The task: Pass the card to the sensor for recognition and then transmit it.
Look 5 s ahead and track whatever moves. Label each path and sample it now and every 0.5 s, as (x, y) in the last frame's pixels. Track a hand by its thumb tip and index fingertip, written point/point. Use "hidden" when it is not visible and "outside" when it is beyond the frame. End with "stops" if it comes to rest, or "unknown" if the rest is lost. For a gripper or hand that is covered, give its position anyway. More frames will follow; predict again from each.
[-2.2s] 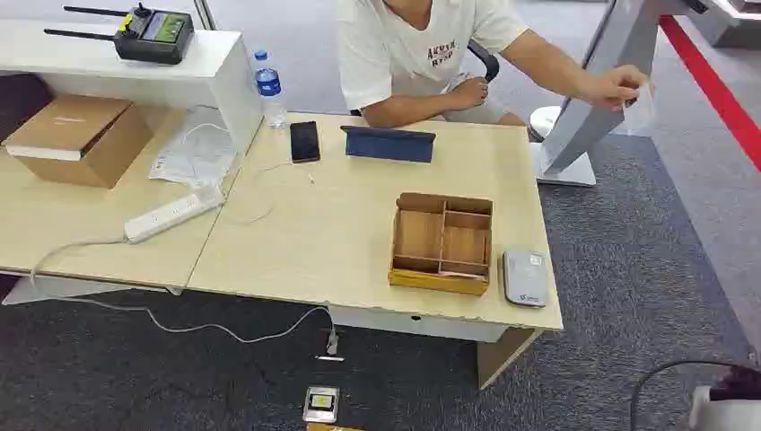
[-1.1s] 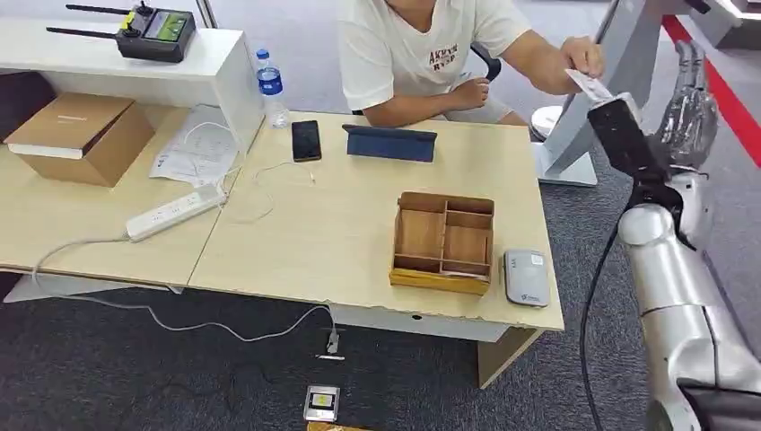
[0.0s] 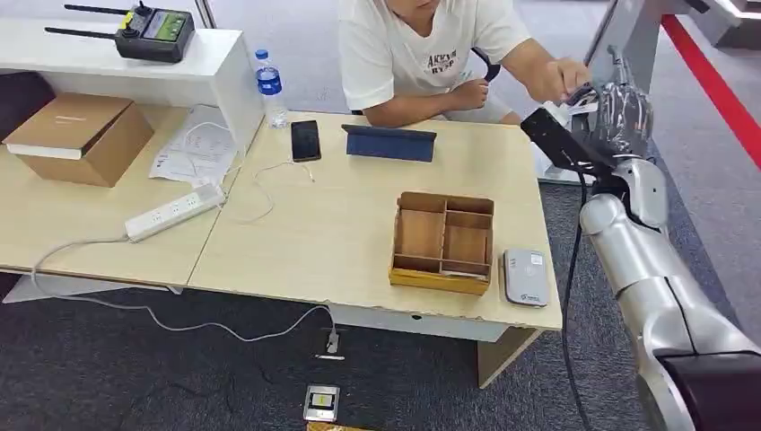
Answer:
white ID card: (580, 107) (588, 154) (595, 201) (590, 234) (567, 255) (554, 264) (546, 271) (537, 279) (542, 257) (547, 235) (553, 197)
robot hand: (579, 118)/(570, 101) (587, 163)/(577, 147) (594, 209)/(584, 193) (590, 241)/(579, 226) (568, 262)/(558, 246) (556, 271)/(547, 257) (548, 279)/(540, 265) (540, 286)/(533, 274) (543, 264)/(535, 251) (546, 242)/(537, 228) (551, 204)/(542, 190)
human hand on the left: (483, 81)/(487, 90) (479, 86)/(484, 96) (475, 92)/(481, 102) (471, 94)/(477, 106) stops
human hand on the right: (564, 96)/(578, 95) (545, 135)/(557, 134) (527, 174)/(537, 172) (523, 182)/(533, 180) (523, 182)/(533, 180) (523, 182)/(533, 180) (523, 182)/(533, 181) (523, 182)/(533, 181) (523, 183)/(533, 181) (523, 183)/(533, 181) (528, 165)/(539, 163)

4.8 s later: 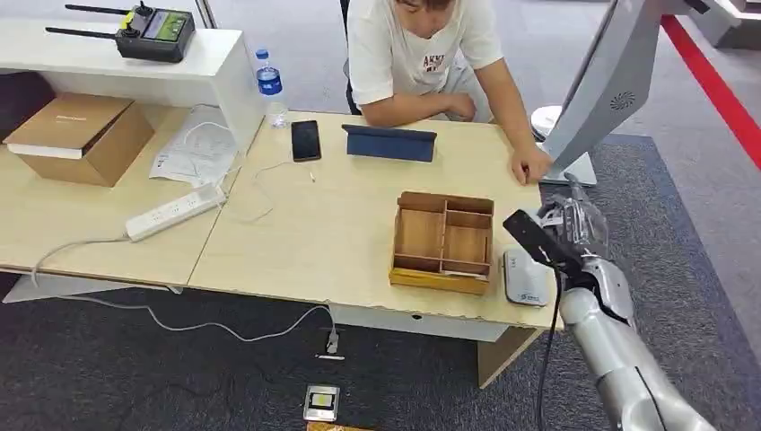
white ID card: (549, 221) (558, 160) (567, 98) (548, 90) (503, 136) (503, 147) (503, 158) stops
robot hand: (548, 229)/(539, 214) (556, 167)/(546, 155) (565, 106)/(554, 95) (546, 99)/(536, 87) (531, 105)/(549, 49) (534, 116)/(548, 64) (537, 126)/(547, 79) (528, 163)/(536, 114) (517, 205)/(521, 154) (505, 247)/(507, 194) (477, 274)/(478, 220)
human hand on the right: (523, 183)/(533, 181) (536, 138)/(548, 136) (548, 92)/(564, 90) (535, 88)/(548, 86) (498, 124)/(509, 131) (518, 151)/(529, 156) (538, 179)/(549, 181) (542, 185)/(553, 186) stops

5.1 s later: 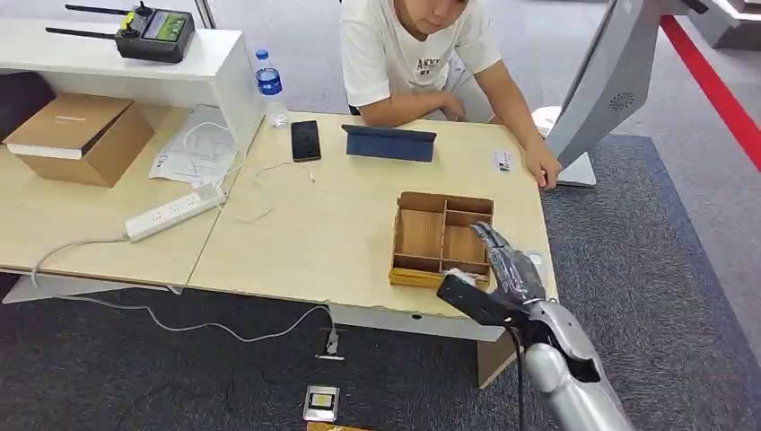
robot hand: (471, 279)/(472, 225) (460, 283)/(463, 230) (466, 281)/(478, 221) (468, 284)/(477, 229) (469, 285)/(476, 232) (471, 284)/(475, 240) (472, 284)/(473, 253) (473, 283)/(471, 267) (479, 269)/(479, 246) (485, 261)/(487, 229) (492, 255)/(495, 212)
human hand on the left: (458, 99)/(464, 113) (458, 99)/(464, 113) (458, 99)/(464, 113) (457, 99)/(463, 113) (457, 99)/(463, 113) (457, 99)/(463, 113) (457, 99)/(463, 113) (457, 99)/(463, 113) (457, 99)/(462, 113) (434, 103)/(431, 111) (406, 109)/(392, 108)

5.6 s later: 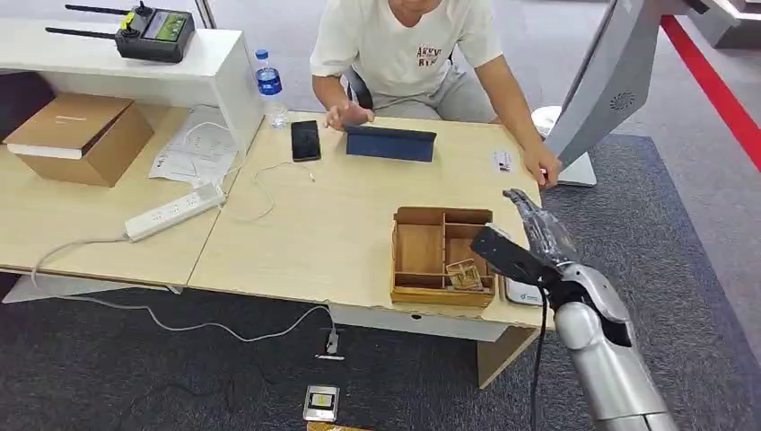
gold card: (464, 275) (464, 275) (464, 275) (465, 276) (466, 276) (466, 276) (472, 270) (483, 258) (527, 179) (537, 85) (508, 94)
wooden organizer box: (442, 256) (442, 256) (442, 256) (442, 255) (441, 255) (441, 255) (441, 248) (442, 237) stops
robot hand: (499, 246)/(504, 193) (474, 273)/(479, 224) (468, 280)/(472, 240) (467, 282)/(469, 253) (466, 283)/(466, 265) (466, 283)/(461, 267) (471, 278)/(469, 264) (480, 267)/(474, 254) (526, 186)/(518, 166) (541, 94)/(535, 74) (510, 104)/(504, 90)
human hand on the left: (372, 116)/(346, 105) (368, 98)/(348, 91) (367, 94)/(348, 89) stops
human hand on the right: (542, 183)/(552, 186) (542, 183)/(552, 186) (542, 183)/(551, 186) (541, 183)/(551, 186) (541, 183)/(551, 187) (541, 183)/(551, 187) (541, 183)/(551, 187) (542, 183)/(552, 187) (539, 138)/(556, 136) (527, 74)/(543, 73) (506, 89)/(519, 93)

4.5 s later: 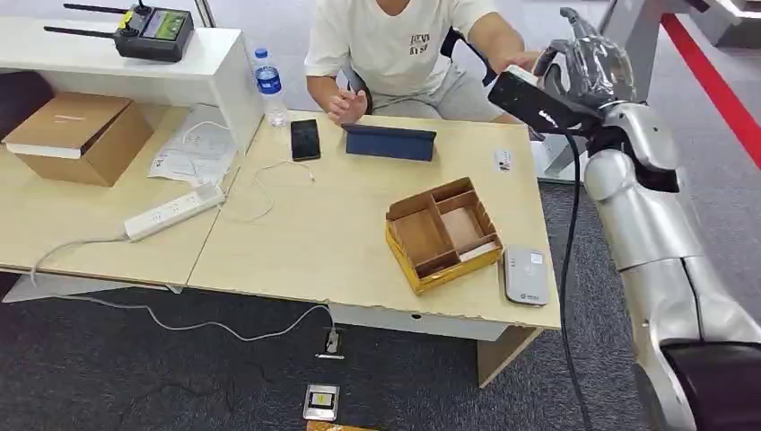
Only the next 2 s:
gold card: (537, 85) (508, 94) (445, 82) (423, 132) (436, 194)
robot hand: (541, 94)/(535, 74) (510, 104)/(504, 90) (496, 96)/(500, 56) outside outside
human hand on the left: (363, 93)/(344, 92) (363, 92)/(345, 92) (384, 84)/(382, 78) (414, 133)/(416, 134) (430, 187)/(426, 199)
human hand on the right: (527, 74)/(543, 73) (506, 89)/(519, 93) (443, 87)/(452, 94) (438, 143)/(450, 157) (468, 205)/(487, 225)

